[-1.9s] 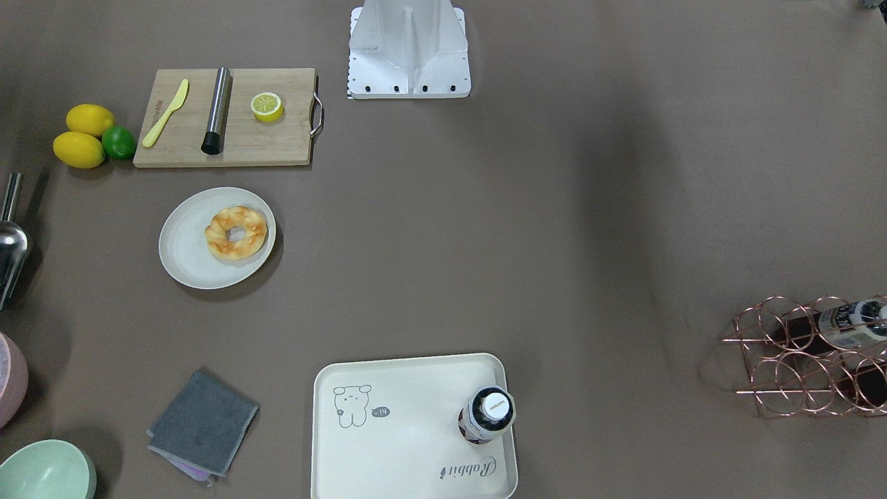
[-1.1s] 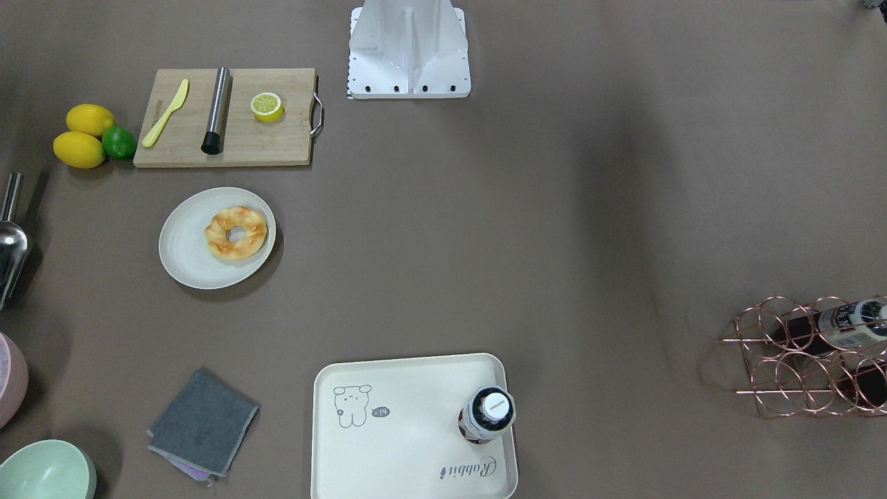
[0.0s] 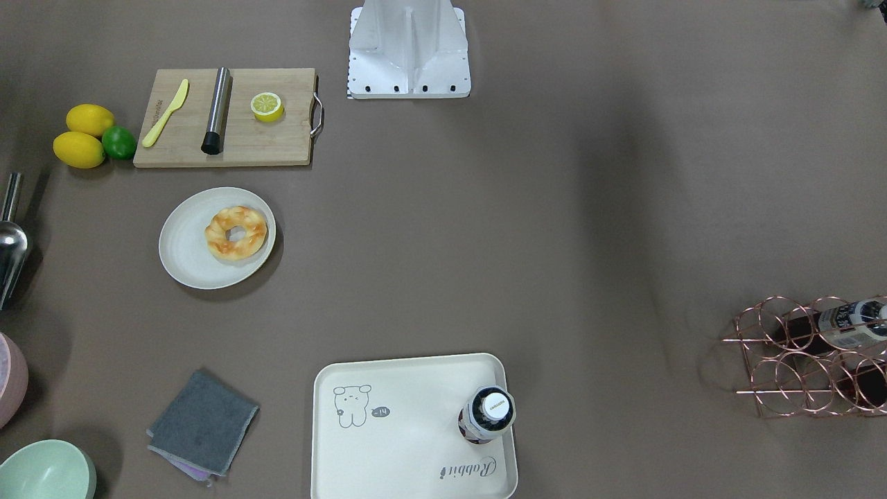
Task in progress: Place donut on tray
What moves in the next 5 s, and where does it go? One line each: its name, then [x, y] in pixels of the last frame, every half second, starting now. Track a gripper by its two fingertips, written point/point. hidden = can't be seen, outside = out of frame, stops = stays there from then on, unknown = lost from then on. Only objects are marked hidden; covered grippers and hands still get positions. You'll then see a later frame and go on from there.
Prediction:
black gripper: outside outside outside outside outside outside [32, 212]/[28, 220] [69, 214]/[65, 221] [129, 217]/[123, 221] [188, 221]/[181, 222] [194, 224]/[190, 225]

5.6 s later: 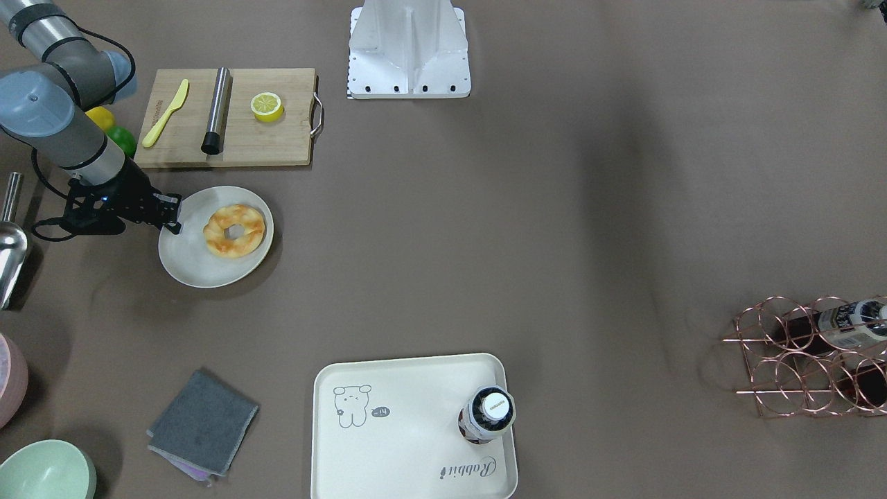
white round plate: [216, 237] [238, 257] [260, 277] [282, 299] [312, 348] [335, 379] [357, 405] [379, 430] stops
golden glazed donut: [234, 231] [258, 250] [281, 269] [305, 291] [334, 340] [357, 373] [379, 400] [401, 428] stops
black gripper: [177, 229]/[176, 230] [194, 246]/[192, 247] [211, 263]/[208, 264] [228, 282]/[225, 284] [256, 327]/[254, 330] [282, 357]/[280, 359] [308, 382]/[306, 384] [333, 408]/[331, 408] [342, 414]/[340, 409] [254, 373]/[252, 362] [157, 327]/[155, 313]

